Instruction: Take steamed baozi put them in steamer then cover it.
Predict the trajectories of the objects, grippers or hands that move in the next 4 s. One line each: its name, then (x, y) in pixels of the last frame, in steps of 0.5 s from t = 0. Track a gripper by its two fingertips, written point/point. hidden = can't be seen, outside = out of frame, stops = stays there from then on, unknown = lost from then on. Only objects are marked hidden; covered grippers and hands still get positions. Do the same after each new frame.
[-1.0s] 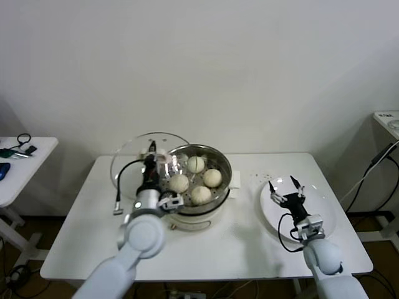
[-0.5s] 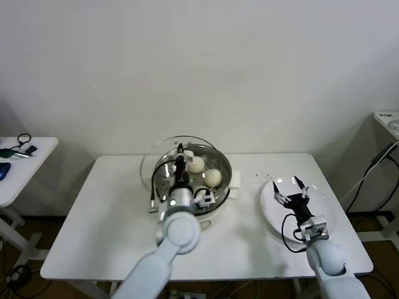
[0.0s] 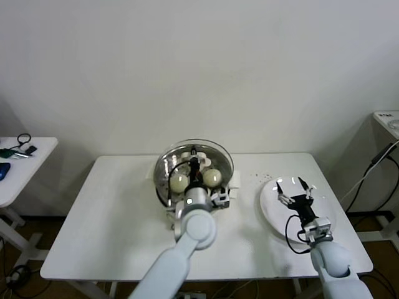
robot's left gripper: (192, 145)/(193, 147) (193, 149)/(193, 150) (192, 150)/(192, 151) (192, 151)/(192, 153) (191, 148)/(191, 160) (187, 149)/(189, 167) (170, 148)/(177, 166) (124, 157)/(144, 172) (104, 181)/(132, 187)
robot's right gripper: (299, 179)/(277, 183) (299, 178)/(277, 182) (300, 179)/(278, 183) (299, 178)/(277, 183) (300, 179)/(278, 183) (302, 180)/(279, 184) (304, 180)/(281, 184) (306, 182)/(283, 186) (306, 185)/(283, 189)

